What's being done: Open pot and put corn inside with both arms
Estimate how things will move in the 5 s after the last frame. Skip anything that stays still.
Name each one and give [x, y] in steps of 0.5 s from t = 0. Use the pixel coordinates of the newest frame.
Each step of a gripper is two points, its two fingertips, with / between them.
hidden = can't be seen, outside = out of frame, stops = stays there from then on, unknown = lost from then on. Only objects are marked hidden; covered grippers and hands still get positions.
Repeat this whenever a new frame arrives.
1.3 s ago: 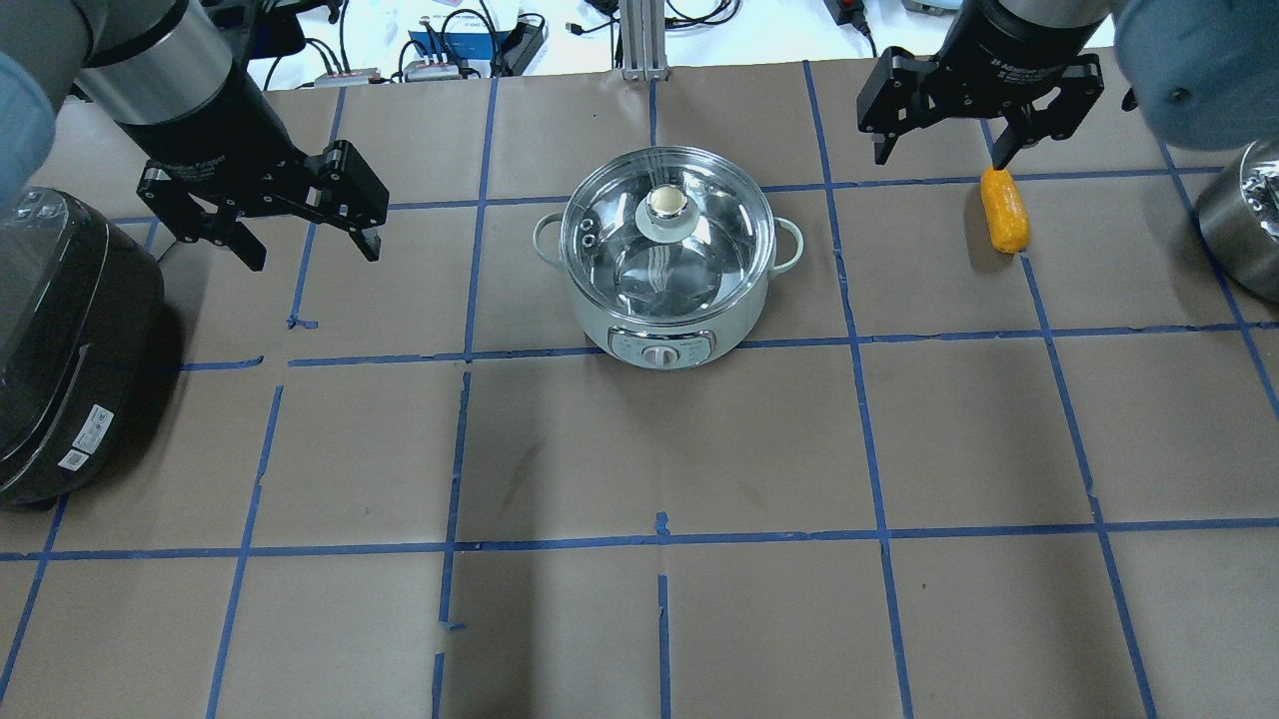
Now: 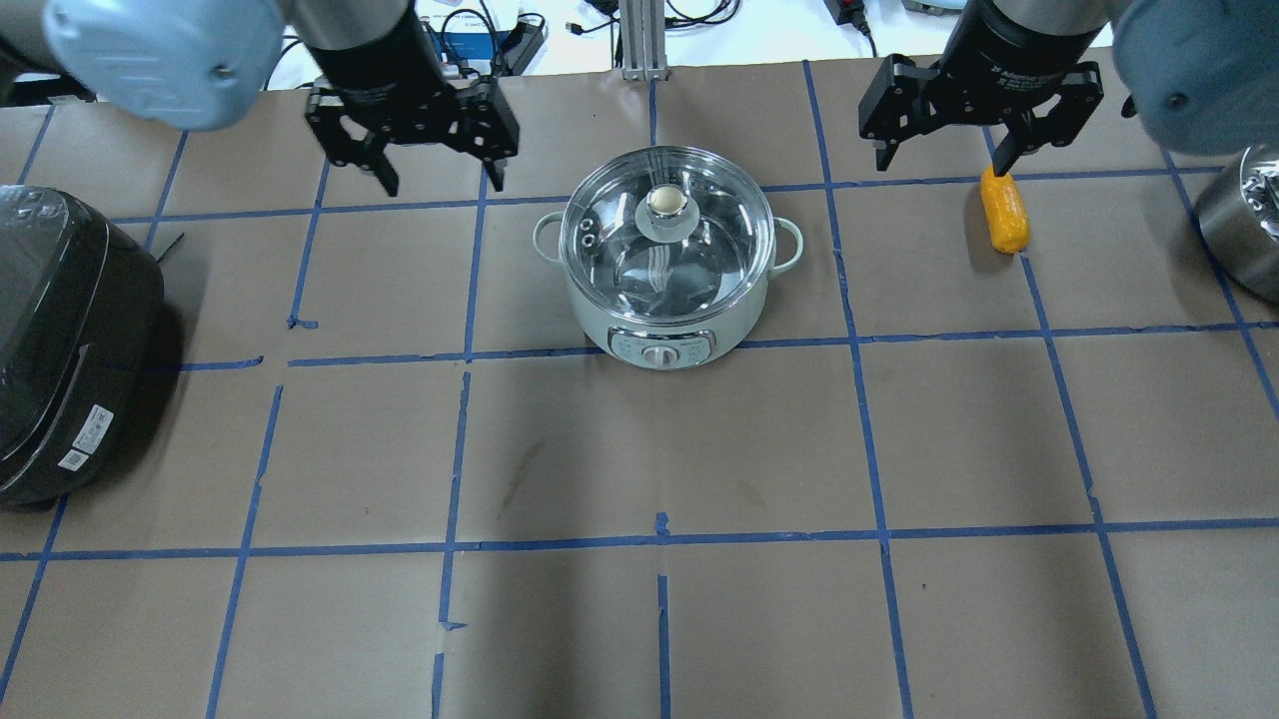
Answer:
glass pot lid: [668, 234] [668, 234] [668, 234] [669, 232] [673, 228] [653, 208] [412, 168] [353, 215] [365, 248] [381, 265] [384, 270]
robot's left gripper: [397, 189]/[493, 184] [545, 179]/[632, 169] [600, 195]/[679, 181] [636, 216]/[713, 203] [650, 206]/[701, 199] [614, 168]/[658, 161] [372, 122]/[418, 120] [306, 194]/[344, 194] [345, 229]/[379, 229] [337, 230]/[389, 228] [312, 200]/[384, 195]
robot's right gripper: [884, 162]/[992, 167] [885, 162]/[992, 167] [886, 162]/[993, 168] [886, 163]/[993, 168] [887, 163]/[994, 168] [887, 163]/[994, 168] [887, 163]/[994, 168] [907, 169]/[1012, 175] [990, 152]/[1087, 161] [1004, 176]/[1081, 180] [981, 199]/[1047, 201]

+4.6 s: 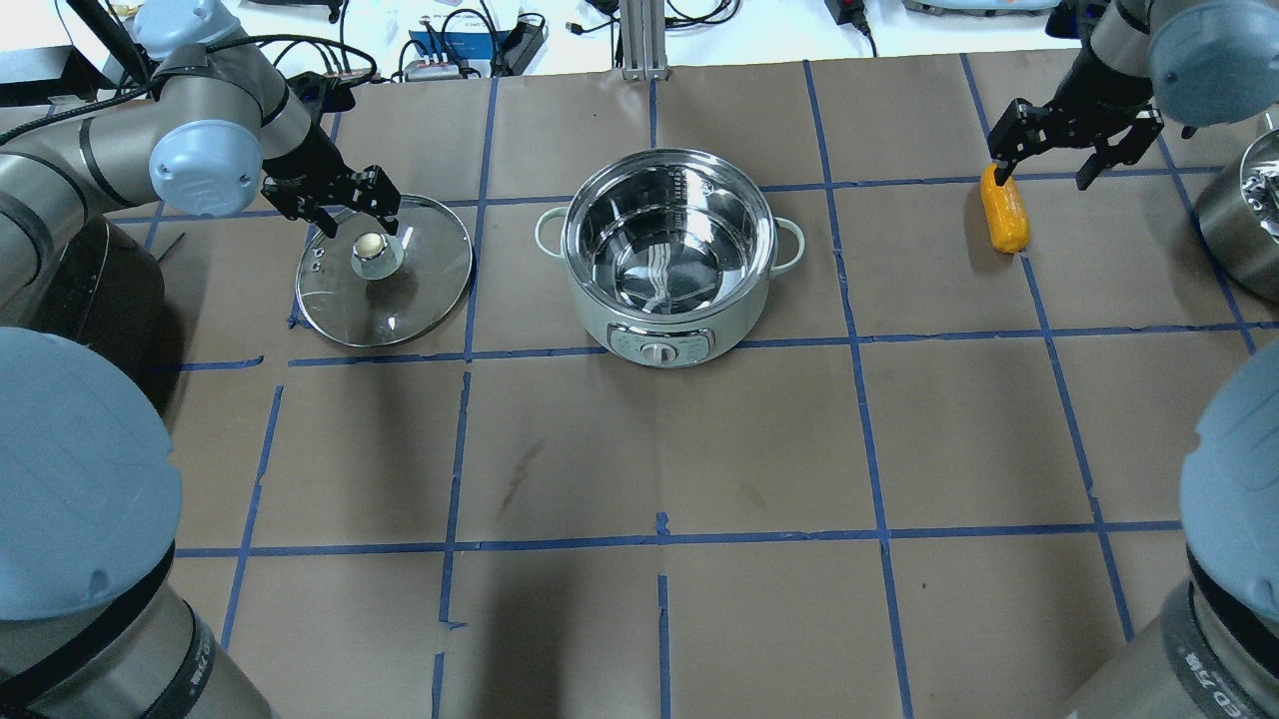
yellow corn cob: [1003, 210] [1003, 210] [983, 194] [959, 176] [895, 177] [754, 214] [691, 245] [672, 272] stops
robot's left gripper: [329, 222]/[389, 218] [299, 195]/[376, 189] [263, 204]/[356, 198] [255, 215]/[352, 213] stops
robot's right gripper: [996, 185]/[1070, 189] [979, 201]/[1043, 203] [981, 214]/[1021, 214] [988, 193]/[1017, 192] [842, 168]/[875, 162] [685, 231]/[717, 224] [657, 262]/[687, 257] [657, 286]/[688, 281] [661, 250]/[733, 239] [797, 210]/[901, 201] [845, 243]/[957, 236]

